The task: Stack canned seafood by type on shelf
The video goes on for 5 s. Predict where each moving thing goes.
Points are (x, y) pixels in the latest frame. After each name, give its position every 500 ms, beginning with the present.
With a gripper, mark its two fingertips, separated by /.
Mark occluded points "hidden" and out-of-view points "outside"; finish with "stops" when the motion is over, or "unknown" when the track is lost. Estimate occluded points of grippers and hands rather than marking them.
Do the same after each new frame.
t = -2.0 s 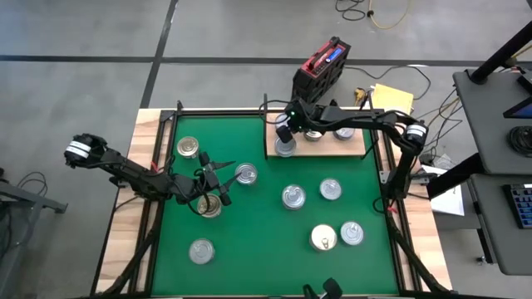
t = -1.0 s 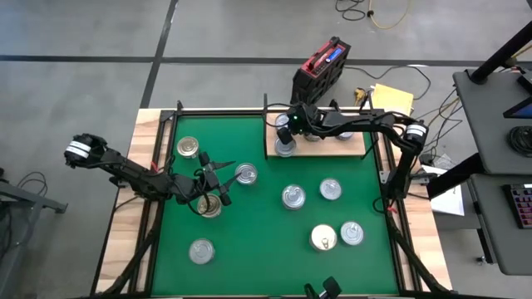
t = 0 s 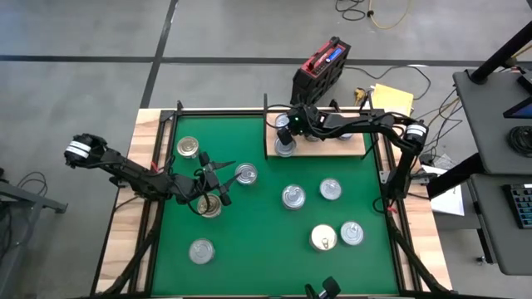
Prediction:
robot's right gripper: (288, 124)/(288, 124) (288, 123)/(288, 123) (288, 123)/(288, 123) (288, 123)/(288, 123) (287, 123)/(287, 123) (287, 121)/(287, 121) (287, 122)/(287, 122) (286, 123)/(286, 123) (285, 120)/(285, 120) (289, 129)/(289, 129) (287, 145)/(287, 145)

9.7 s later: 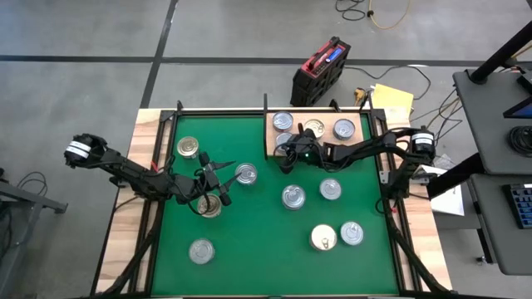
robot's left gripper: (236, 163)/(241, 172) (236, 163)/(241, 172) (239, 165)/(244, 175) (241, 185)/(245, 195) (226, 207)/(229, 217) (224, 211)/(227, 221) (250, 211)/(252, 222) (273, 214)/(274, 225) (282, 224)/(281, 233) (289, 211)/(287, 220) (294, 216)/(293, 225)
robot's right gripper: (282, 145)/(282, 145) (287, 140)/(287, 140) (323, 143)/(323, 143) (330, 155)/(330, 155) (318, 172)/(318, 172) (319, 184)/(319, 184) (313, 199)/(313, 199) (312, 200)/(312, 200) (314, 192)/(314, 192) (321, 185)/(321, 185) (327, 220)/(327, 219)

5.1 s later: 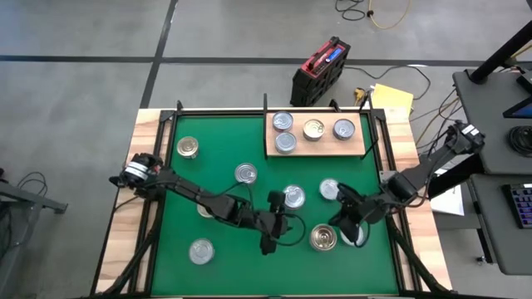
silver can with teal label: (352, 233) (352, 233) (352, 233) (352, 233) (352, 233) (352, 235) (352, 238) (338, 256) (316, 261) (305, 254) (298, 247)
gold pull-tab can: (322, 238) (322, 238) (322, 238) (322, 238) (322, 238) (322, 238) (322, 238) (322, 238) (316, 235) (313, 228) (310, 223)
robot's left gripper: (294, 219)/(292, 228) (290, 233)/(288, 241) (281, 226)/(280, 234) (277, 231)/(275, 239) (269, 226)/(269, 235) (265, 225)/(265, 235) (265, 226)/(265, 236) (265, 228)/(265, 238) (265, 228)/(265, 238) (265, 228)/(265, 238) (278, 239)/(278, 246)
robot's right gripper: (330, 224)/(330, 223) (354, 234)/(357, 231) (360, 229)/(361, 228) (361, 236)/(361, 236) (359, 237)/(359, 237) (358, 243)/(358, 243) (357, 244)/(357, 244) (344, 264)/(344, 264) (323, 263)/(323, 263) (305, 248)/(305, 248) (320, 251)/(320, 251)

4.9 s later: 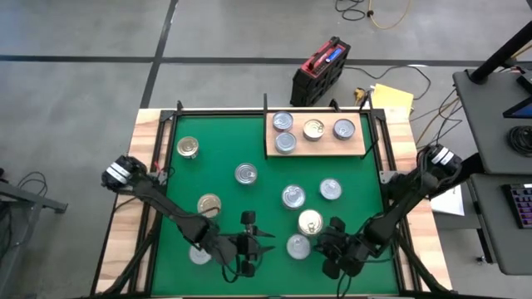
robot's left gripper: (275, 238)/(275, 246) (286, 242)/(286, 246) (289, 247)/(289, 249) (290, 247)/(290, 249) (288, 246)/(288, 248) (285, 245)/(285, 248) (285, 249)/(284, 252) (294, 244)/(294, 245) (290, 245)/(290, 246) stops
robot's right gripper: (315, 250)/(315, 249) (337, 258)/(338, 258) (334, 257)/(334, 257) (323, 258)/(325, 255) (311, 253)/(317, 247) (307, 253)/(315, 245) (305, 253)/(314, 245) (305, 253)/(314, 245) (302, 253)/(311, 244) (301, 250)/(309, 242) (295, 252)/(303, 244)

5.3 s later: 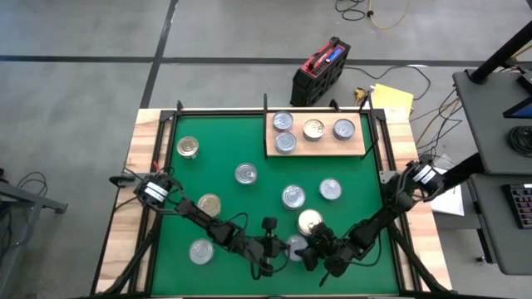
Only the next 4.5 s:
silver can with teal label: (296, 248) (297, 248) (298, 240) (299, 233) (297, 224) (293, 213) (290, 209) stops
robot's left gripper: (289, 246)/(289, 246) (289, 247)/(289, 248) (286, 242)/(285, 252) (281, 234)/(280, 244) (270, 204)/(270, 215) (277, 194)/(277, 212) (279, 198)/(278, 217) (280, 199)/(280, 216) (280, 203)/(280, 212) (282, 196)/(282, 212)
robot's right gripper: (295, 252)/(302, 245) (298, 251)/(301, 248) (300, 258)/(303, 253) (299, 246)/(301, 241) (296, 211)/(297, 204) (294, 211)/(295, 204) (292, 214)/(292, 206) stops

